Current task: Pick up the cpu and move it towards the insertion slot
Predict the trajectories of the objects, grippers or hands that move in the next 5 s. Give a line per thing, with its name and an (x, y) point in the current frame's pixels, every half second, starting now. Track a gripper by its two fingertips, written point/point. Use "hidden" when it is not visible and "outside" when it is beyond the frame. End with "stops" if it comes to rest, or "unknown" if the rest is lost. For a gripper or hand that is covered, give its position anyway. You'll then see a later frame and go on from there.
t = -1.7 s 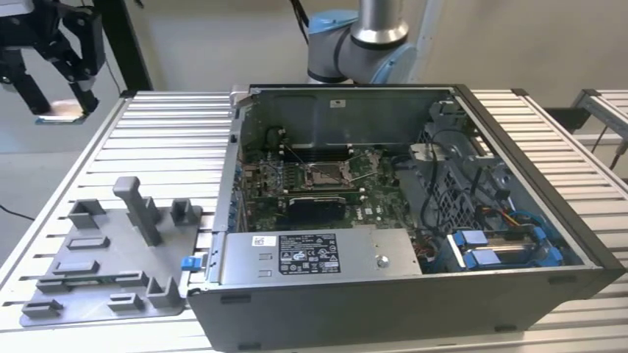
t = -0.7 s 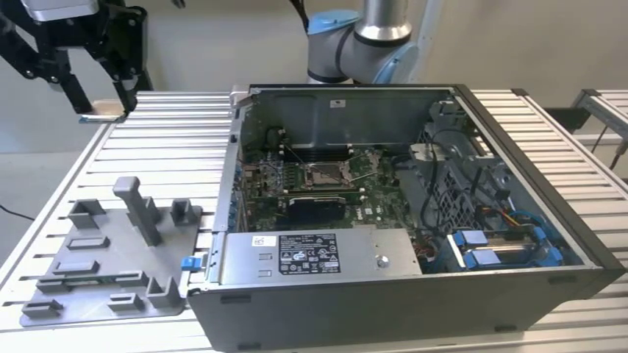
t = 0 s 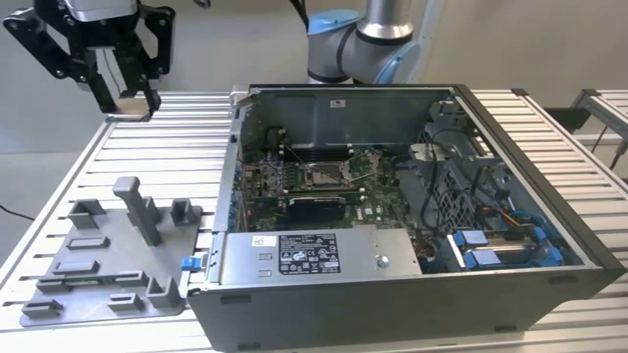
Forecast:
square silver CPU: (129, 110) (152, 109) (173, 108) (191, 107) (209, 106) (227, 105) (245, 104) (262, 103) (278, 102) (292, 101) (304, 101)
black two-finger gripper: (110, 111)/(154, 109) (133, 110)/(176, 108) (154, 110)/(197, 108) (171, 109)/(215, 107) (189, 108)/(232, 106) (206, 107)/(248, 105) (224, 107)/(266, 105) (242, 106)/(283, 104) (258, 105)/(299, 104) (272, 104)/(313, 103) (284, 104)/(324, 102)

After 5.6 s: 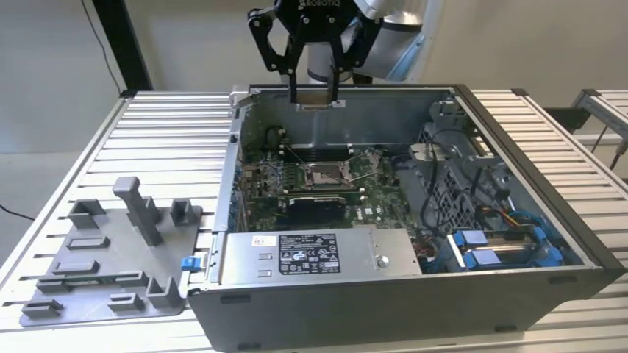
square silver CPU: (313, 100) (319, 98) (326, 96) (334, 95) (339, 95) (339, 95) (339, 95) (338, 92) (338, 88) (336, 85) (335, 82)
black two-finger gripper: (293, 102)/(334, 100) (300, 100)/(339, 99) (308, 99)/(346, 97) (316, 98)/(354, 96) (322, 98)/(359, 96) (322, 98)/(359, 97) (321, 97)/(359, 96) (321, 94)/(357, 93) (320, 90)/(355, 89) (319, 86)/(354, 85) (317, 83)/(352, 82)

